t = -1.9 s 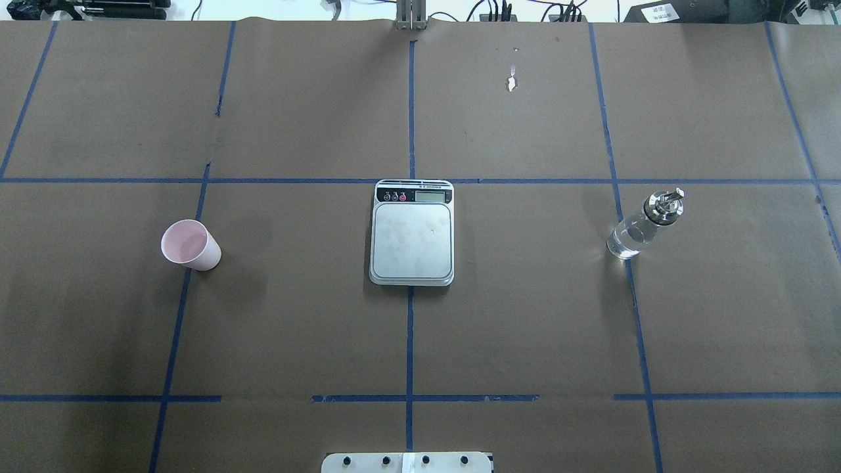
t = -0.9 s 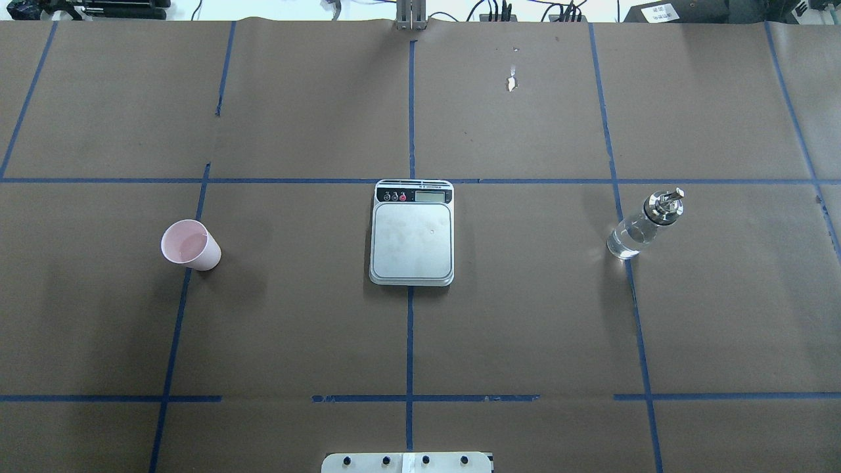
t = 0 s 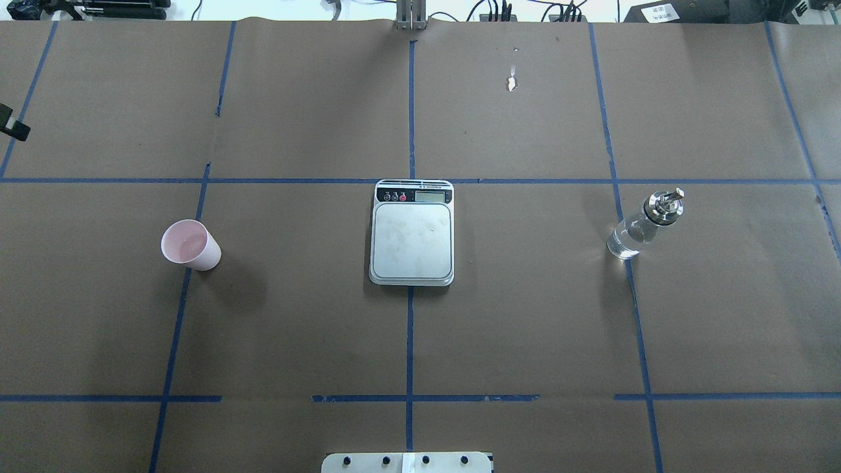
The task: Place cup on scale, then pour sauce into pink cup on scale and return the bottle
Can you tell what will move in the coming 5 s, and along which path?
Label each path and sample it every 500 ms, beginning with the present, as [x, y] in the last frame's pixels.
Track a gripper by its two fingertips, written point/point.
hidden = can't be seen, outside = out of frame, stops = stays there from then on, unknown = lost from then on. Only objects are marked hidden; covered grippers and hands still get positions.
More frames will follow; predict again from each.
pink cup: [192, 246] [192, 246] [192, 246] [192, 246] [192, 246] [192, 246] [192, 246] [193, 245] [203, 242] [249, 223] [295, 203]
robot's left gripper: outside/[21, 135] [43, 170]/[99, 166] [83, 216]/[137, 206] [123, 243]/[175, 229] [145, 241]/[194, 229] [146, 244]/[195, 232] [153, 245]/[194, 236] [165, 249]/[190, 243] [178, 249]/[180, 249] [189, 243]/[191, 242] [252, 213]/[254, 213]

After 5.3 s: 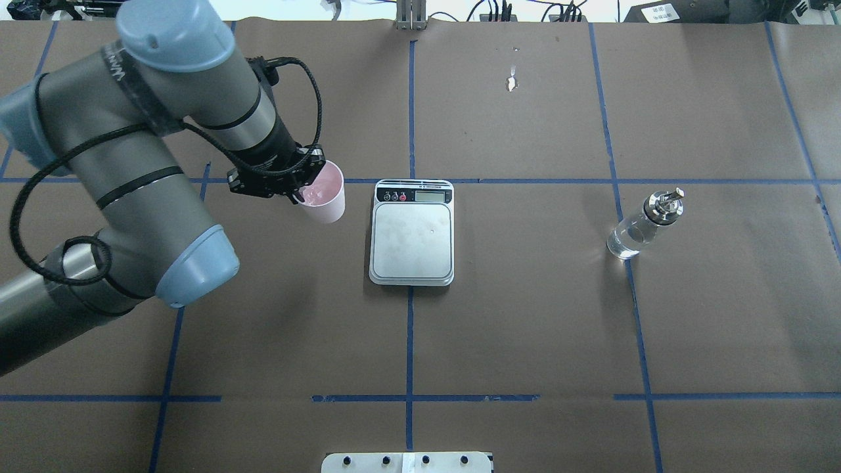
pink cup: [322, 192] [351, 198] [380, 204] [409, 210] [412, 221] [415, 227] stops
robot's left gripper: [299, 197]/[301, 197] [352, 199]/[354, 198] [380, 209]/[381, 208] [387, 217]/[389, 216] [393, 229]/[394, 229] [394, 231]/[397, 230] [371, 233]/[406, 220] [318, 225]/[373, 210] [242, 216]/[301, 206] [194, 203]/[255, 196] [136, 183]/[199, 182]
robot's right gripper: outside outside outside outside outside outside outside outside [829, 165]/outside [738, 221]/[802, 229] [666, 250]/[727, 260]

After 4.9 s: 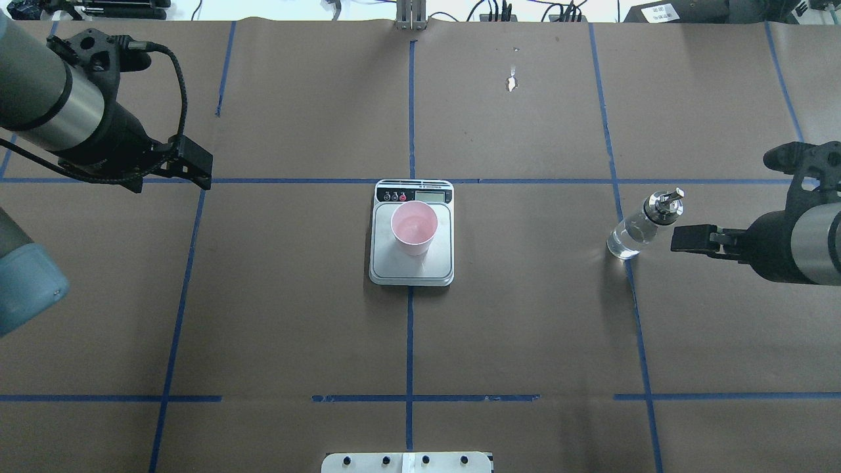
robot's left gripper: [149, 188]/[212, 185] [119, 180]/[181, 182] [83, 169]/[144, 179] [37, 156]/[98, 173] [3, 146]/[61, 168] outside/[25, 158] stops
robot's right gripper: [675, 245]/[737, 256] [658, 267]/[714, 268] [662, 267]/[714, 262] [661, 269]/[712, 260] [643, 271]/[693, 262] [635, 269]/[682, 259] [634, 267]/[682, 255] [625, 256]/[673, 245] [631, 249]/[679, 238] [612, 239]/[659, 229] [614, 232]/[662, 221]

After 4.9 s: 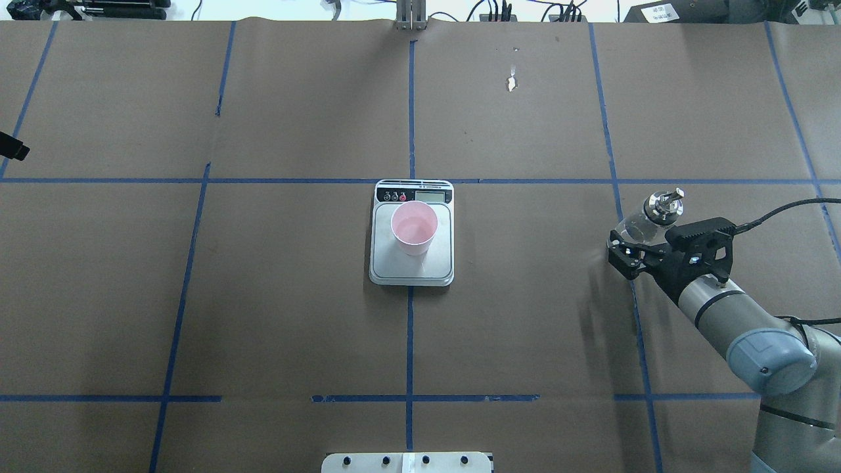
clear glass bottle with metal spout: [644, 226] [643, 224] [643, 222] [643, 219] [638, 211] [647, 179] [666, 133] [675, 108] [640, 114] [584, 139] [553, 158]
robot's left gripper: outside/[22, 154] outside/[22, 153] outside/[23, 152] outside/[23, 151] outside/[20, 149] outside/[15, 146] outside outside outside outside outside
robot's right gripper: [613, 233]/[660, 223] [613, 229]/[661, 218] [609, 224]/[656, 214] [611, 222]/[658, 212] [610, 205]/[642, 199] [623, 167]/[656, 159] [635, 138]/[671, 120] [641, 113]/[681, 93] [610, 119]/[650, 98] [566, 139]/[604, 114] [540, 158]/[571, 130]

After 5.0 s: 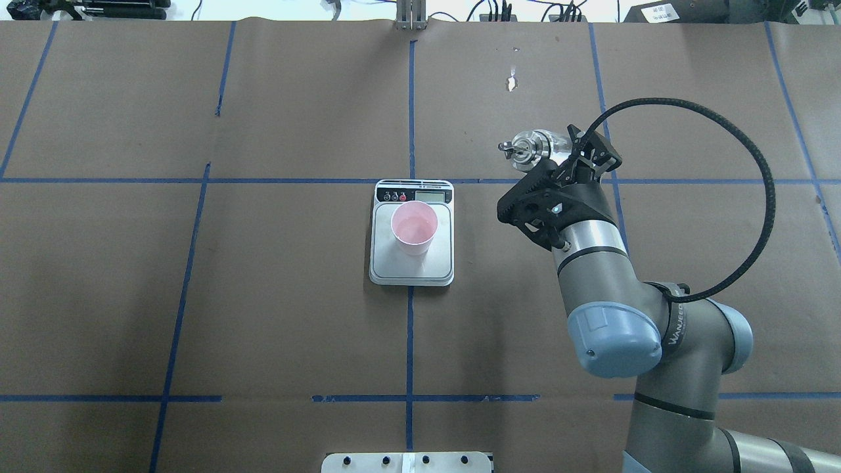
clear glass bottle with metal spout: [552, 159] [541, 172] [530, 174] [526, 168] [525, 164] [524, 162] [520, 162] stops
robot's right gripper: [540, 159]/[571, 131] [529, 173]/[556, 146] [522, 171]/[543, 146] [516, 165]/[529, 141] [519, 162]/[527, 137] [521, 158]/[525, 135] [519, 159]/[521, 136] stops

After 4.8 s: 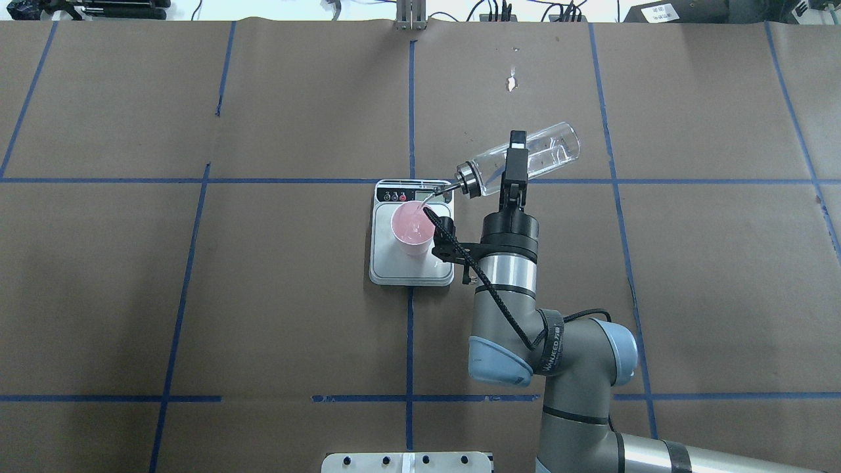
clear glass bottle with metal spout: [516, 159] [516, 159] [513, 165] [508, 171] [503, 177] [498, 181] [513, 183] [548, 177] [591, 173] [628, 175] [644, 186]
robot's right gripper: [515, 156]/[518, 133] [515, 156]/[519, 133] [511, 159]/[519, 136] [506, 165]/[517, 142] [491, 174]/[514, 152] [486, 176]/[520, 157] [492, 177]/[533, 166] [528, 171]/[568, 169] [573, 162]/[612, 162] [600, 172]/[638, 171] [619, 182]/[657, 182]

